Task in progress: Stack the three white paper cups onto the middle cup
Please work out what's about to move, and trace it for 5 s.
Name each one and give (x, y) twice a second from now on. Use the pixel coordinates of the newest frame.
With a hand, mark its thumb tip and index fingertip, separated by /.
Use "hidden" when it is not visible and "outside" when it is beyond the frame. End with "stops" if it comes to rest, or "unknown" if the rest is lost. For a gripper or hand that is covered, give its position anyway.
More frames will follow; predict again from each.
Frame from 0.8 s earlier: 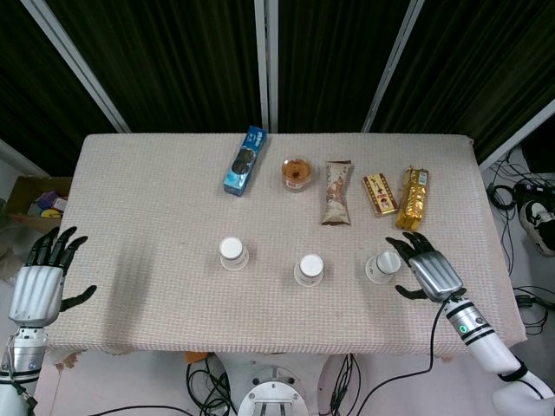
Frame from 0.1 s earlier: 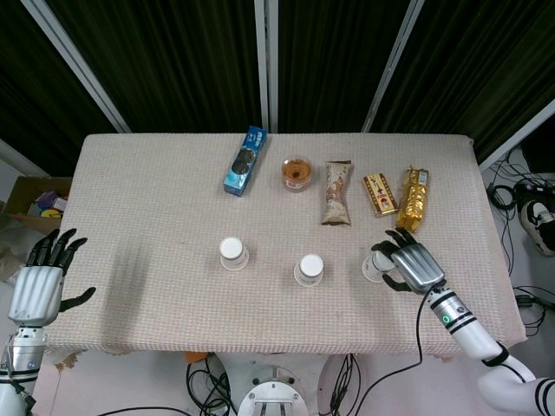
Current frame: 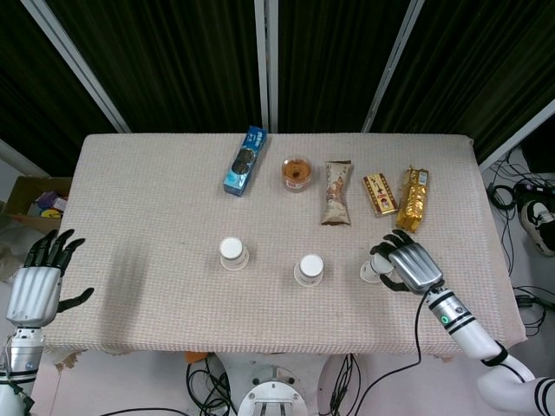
white paper cup: (376, 267) (337, 254) (315, 263) (310, 267) stops
white paper cup: (233, 253) (233, 253) (233, 253) (233, 253) (233, 253) (233, 253) (233, 253) (234, 253) (251, 256) (294, 263) (304, 262)
left robot hand: (93, 289)/(85, 239) (86, 292)/(76, 242) (88, 294)/(78, 244) (96, 288)/(91, 237) (138, 266)/(145, 219) (187, 265)/(202, 224) (212, 267)/(225, 234) (225, 261)/(234, 236) (239, 263)/(248, 237) (280, 271)/(294, 244) (292, 269)/(306, 243)
right robot hand: (381, 276)/(371, 253) (343, 264)/(330, 240) (321, 272)/(304, 249) (321, 277)/(293, 248) (373, 262)/(354, 221) (424, 263)/(420, 217) (430, 263)/(428, 217) (433, 264)/(431, 218) (435, 264)/(436, 218) (449, 274)/(454, 227) (455, 275)/(462, 228)

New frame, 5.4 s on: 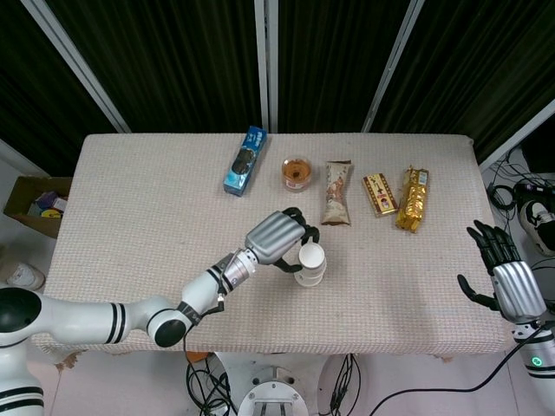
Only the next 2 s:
white paper cup: (312, 260) (306, 263) (304, 271) stops
left robot hand: (301, 267)/(316, 242) (297, 270)/(311, 246) (263, 258)/(278, 222) (162, 246)/(166, 197) (79, 272)/(75, 224)
right robot hand: (459, 276)/(467, 228) (461, 276)/(471, 229) (467, 274)/(476, 227) (475, 270)/(484, 222) (473, 269)/(482, 220)

